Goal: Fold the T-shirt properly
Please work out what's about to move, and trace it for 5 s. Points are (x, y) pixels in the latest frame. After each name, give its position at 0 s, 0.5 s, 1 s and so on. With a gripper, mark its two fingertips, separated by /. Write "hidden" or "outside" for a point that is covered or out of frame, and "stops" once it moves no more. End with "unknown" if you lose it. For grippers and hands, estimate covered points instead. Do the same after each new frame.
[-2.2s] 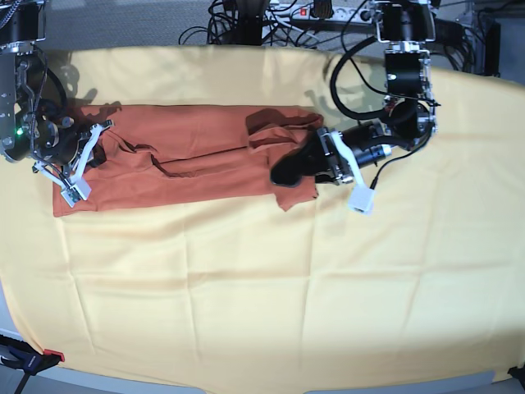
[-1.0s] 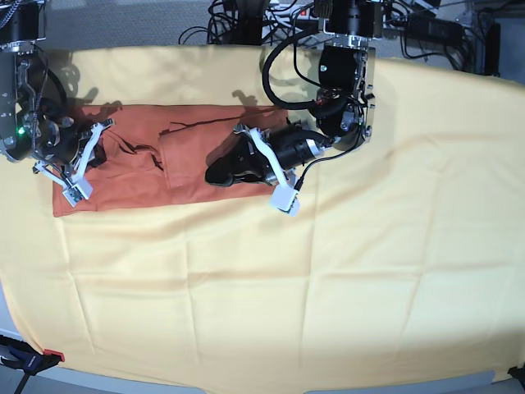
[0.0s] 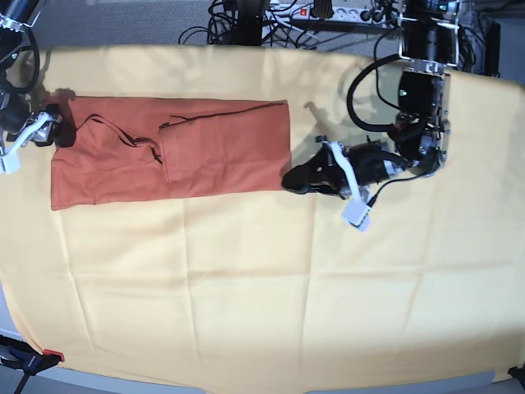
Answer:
rust-red T-shirt: (169, 149) (169, 149) (169, 149) (169, 149) (170, 148) (173, 148) (200, 151) (229, 153) (243, 154) (251, 154) (252, 154)
robot's left gripper: (287, 185)/(287, 185) (374, 210)/(374, 210) (389, 207)/(388, 206) (389, 206)/(388, 206) (389, 207)/(388, 206) (392, 209)/(392, 209) (393, 209)/(393, 209) (393, 207)/(393, 207) stops
robot's right gripper: (73, 151)/(54, 151) (82, 146)/(63, 145) (74, 148)/(52, 144) (91, 144)/(76, 140) (91, 137)/(89, 137) (85, 155)/(83, 155) (155, 167)/(152, 169) (265, 154)/(262, 156) (321, 130)/(295, 164) (319, 149)/(293, 191) (282, 165)/(254, 201)

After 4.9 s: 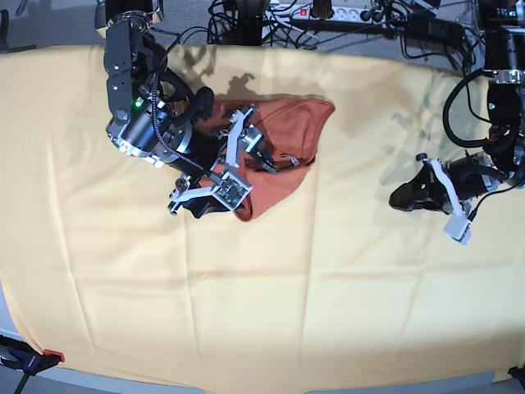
rust-red T-shirt: (252, 154) (252, 154) (256, 158) (257, 157) (257, 157) (257, 157) (261, 159) (264, 162) (261, 169) stops
robot's left gripper: (393, 203)/(393, 203) (393, 204)/(393, 203) (389, 206)/(389, 206) (341, 161)/(341, 161) (284, 87)/(284, 86) (285, 80)/(285, 80) (283, 86)/(283, 85) (299, 138)/(298, 138) (316, 195)/(316, 195) (328, 215)/(328, 214) (354, 157)/(353, 157)
robot's right gripper: (282, 170)/(253, 206) (275, 190)/(272, 193) (334, 225)/(304, 261) (247, 247)/(246, 248) (201, 210)/(200, 211) (210, 216)/(209, 218) (211, 208)/(210, 209) (216, 165)/(215, 165) (215, 110)/(214, 111) (188, 161)/(187, 162) (119, 152)/(118, 153)

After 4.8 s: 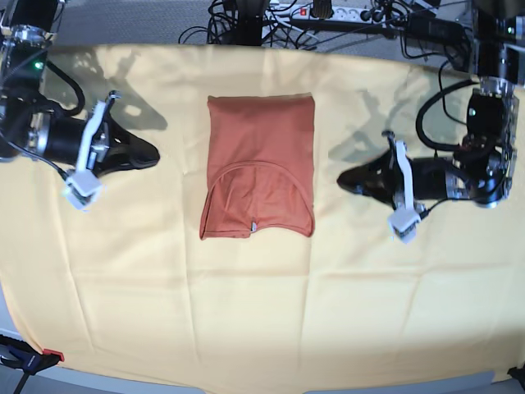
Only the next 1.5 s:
robot's left gripper: (343, 180)/(343, 180) (362, 84)/(362, 83) outside outside
robot's right gripper: (155, 161)/(155, 162) (95, 95)/(94, 96) outside outside

